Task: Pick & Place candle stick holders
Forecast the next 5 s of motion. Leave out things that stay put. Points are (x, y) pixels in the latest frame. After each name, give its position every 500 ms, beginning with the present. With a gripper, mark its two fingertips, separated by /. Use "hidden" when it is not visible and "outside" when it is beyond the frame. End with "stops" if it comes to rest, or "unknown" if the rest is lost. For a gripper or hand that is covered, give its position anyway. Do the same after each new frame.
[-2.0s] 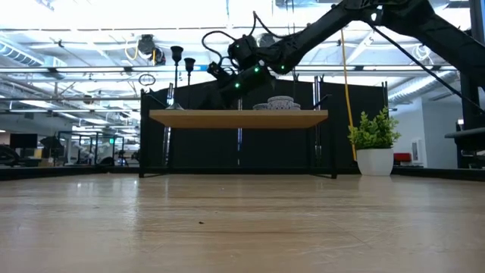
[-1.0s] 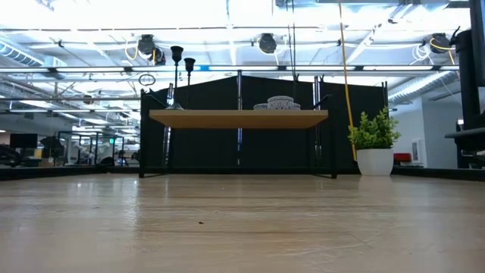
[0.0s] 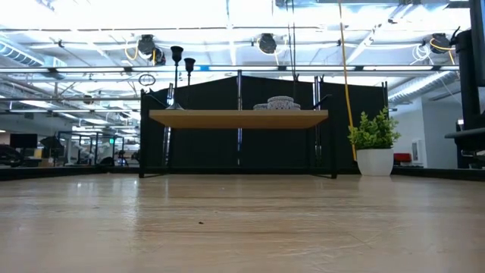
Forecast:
black candlestick holder: hidden hidden hidden hidden hidden hidden hidden hidden hidden (322, 32) (278, 25)

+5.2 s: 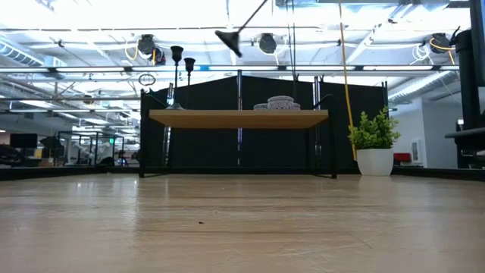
black candlestick holder: (249, 20) (238, 38) (230, 58) (226, 72) (224, 78) (223, 79) (221, 78) (224, 80) (223, 80) (220, 79) (212, 79)
robot's left gripper: outside outside (134, 6)/outside (138, 15)/(137, 4) stops
robot's right gripper: outside (258, 17)/(259, 18) (248, 38)/(249, 39) (247, 49)/(247, 49) (245, 61)/(245, 61) (243, 60)/(244, 61) (241, 58)/(242, 59) (244, 60)/(245, 61) (244, 60)/(245, 61) (238, 54)/(241, 59) (230, 45)/(233, 50)

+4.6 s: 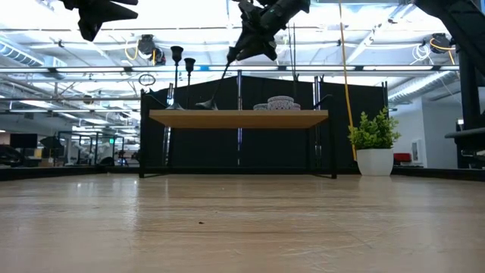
black candlestick holder: (219, 79) (210, 80) stops
robot's left gripper: (138, 15)/(137, 4) (138, 16)/(137, 5) (136, 20)/(135, 10) (124, 24)/(122, 13) (105, 15)/(99, 3) (95, 22)/(88, 10) (94, 12)/outside (98, 17)/(88, 5) (98, 45)/(87, 35) (103, 62)/(96, 53) (103, 62)/(96, 53)
robot's right gripper: (235, 52)/(239, 57) (229, 43)/(232, 49) (244, 44)/(246, 46) (246, 35)/(246, 35) (269, 27)/(269, 27) (329, 34)/(329, 35) (364, 54)/(364, 55) (377, 63)/(377, 64) (375, 97)/(375, 97) (372, 103)/(372, 103) (372, 105)/(372, 105)

